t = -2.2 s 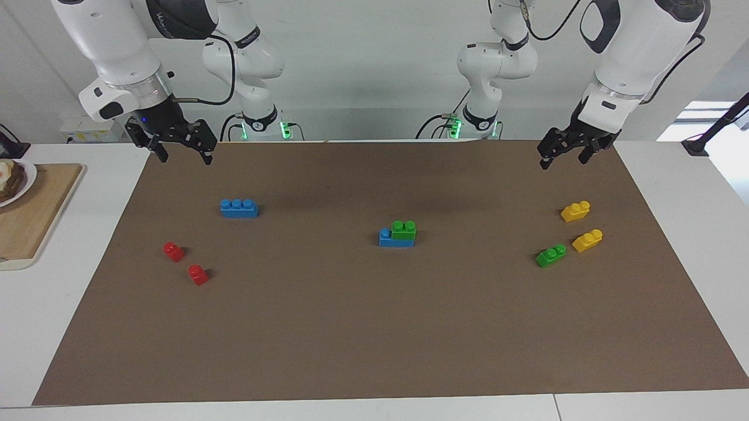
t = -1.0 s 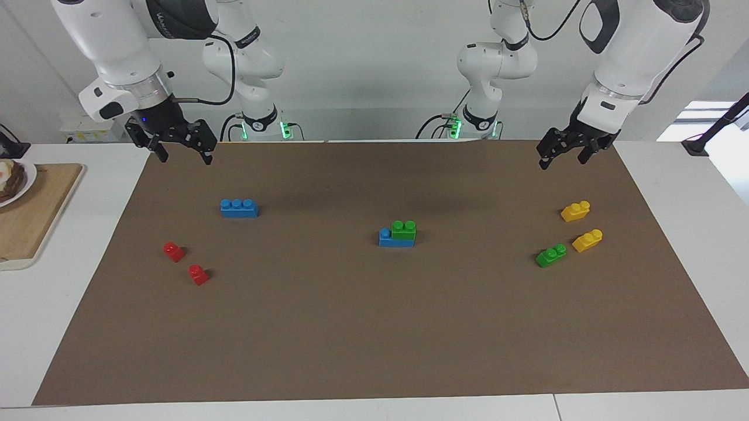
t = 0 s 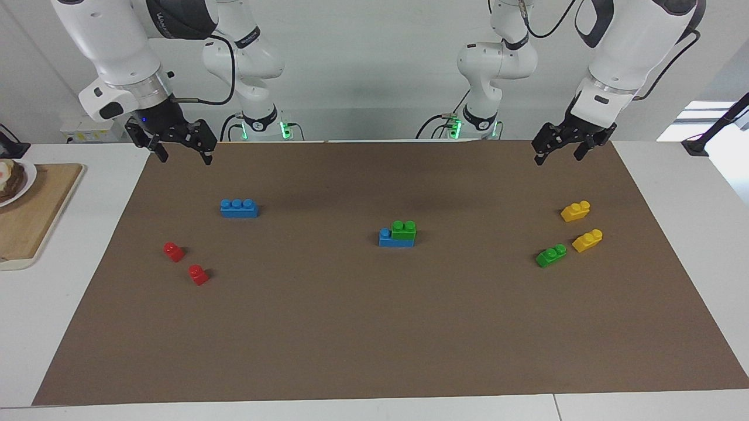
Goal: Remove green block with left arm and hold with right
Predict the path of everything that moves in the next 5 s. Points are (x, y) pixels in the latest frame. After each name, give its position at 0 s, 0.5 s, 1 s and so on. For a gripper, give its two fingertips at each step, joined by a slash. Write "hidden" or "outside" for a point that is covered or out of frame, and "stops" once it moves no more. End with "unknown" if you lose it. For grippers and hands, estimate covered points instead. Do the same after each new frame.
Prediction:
robot's left gripper: (541, 162)/(578, 157) (540, 163)/(574, 155) (509, 170)/(538, 157) (485, 198)/(505, 175) (464, 220)/(475, 192) (454, 235)/(457, 203) (451, 233)/(452, 201) (446, 233)/(442, 201) (420, 232)/(417, 202) (423, 238)/(419, 209) (424, 240)/(418, 212)
robot's right gripper: (166, 159)/(207, 161) (166, 159)/(207, 161) (166, 159)/(207, 161) (161, 159)/(202, 162) (164, 159)/(205, 162) (198, 158)/(226, 172) (252, 164)/(266, 187) (292, 180)/(296, 209) (317, 196)/(318, 224) (338, 202)/(342, 228) (350, 207)/(353, 232)

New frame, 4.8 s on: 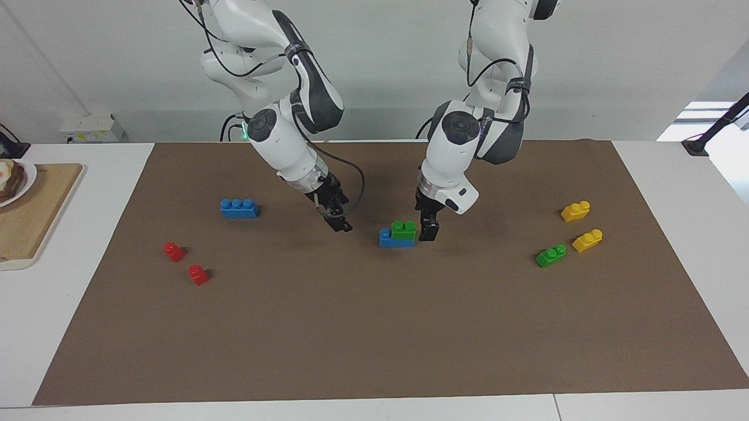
robot's left gripper: (423, 240)/(419, 211) (420, 241)/(413, 214) (415, 243)/(408, 216) (412, 245)/(405, 218) (408, 244)/(402, 217) (407, 244)/(401, 217) (406, 244)/(400, 217) (405, 244)/(400, 218) (404, 242)/(400, 220) (403, 239)/(400, 225) (405, 232)/(403, 222)
robot's right gripper: (346, 204)/(349, 230) (357, 209)/(360, 234) (365, 217)/(368, 241) (371, 222)/(374, 246) (379, 220)/(382, 243) (381, 220)/(385, 243) (383, 224)/(387, 248) (382, 229)/(385, 249) (383, 238)/(384, 247) stops

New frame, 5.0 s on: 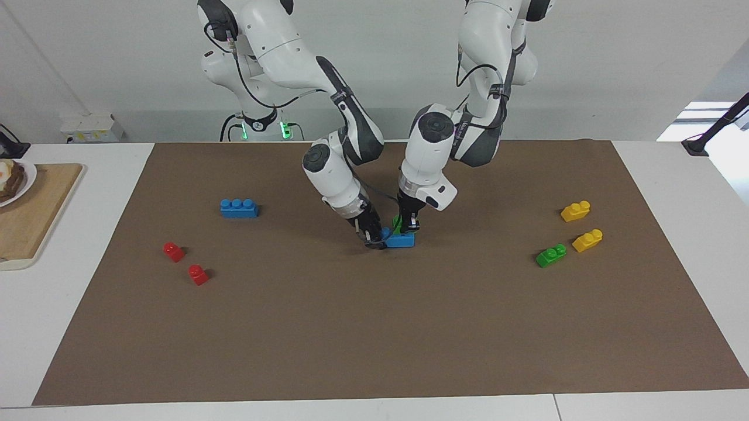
green block: (403, 225) (432, 214) (482, 205) (523, 199) (534, 204) (541, 210) (537, 215) stops
long blue block: (398, 239) (397, 239) (366, 238) (290, 237) (239, 238) (247, 246) (256, 248) stops
robot's left gripper: (404, 232)/(402, 222) (435, 221)/(434, 210) (482, 211)/(486, 201) (523, 202)/(530, 196) (524, 202)/(534, 201) (534, 207)/(545, 207) (531, 215)/(541, 213) (526, 216)/(537, 213) (523, 214)/(549, 208) (544, 191)/(575, 185) (564, 159)/(599, 153)
robot's right gripper: (383, 239)/(384, 248) (383, 239)/(384, 249) (350, 240)/(351, 251) (279, 238)/(280, 249) (224, 239)/(222, 250) (237, 247)/(235, 257) (246, 249)/(245, 260) (245, 246)/(244, 263) (241, 232)/(240, 255) (214, 217)/(222, 240) (169, 186)/(206, 192)

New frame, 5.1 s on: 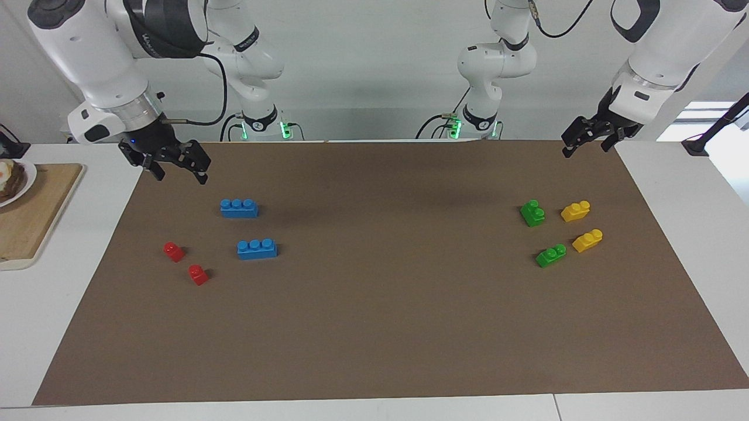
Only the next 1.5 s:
robot's left gripper: (568, 155)/(604, 149) (557, 164)/(594, 159) (549, 173)/(588, 170) (561, 174)/(599, 170)
robot's right gripper: (164, 179)/(203, 182) (157, 162)/(199, 164) stops

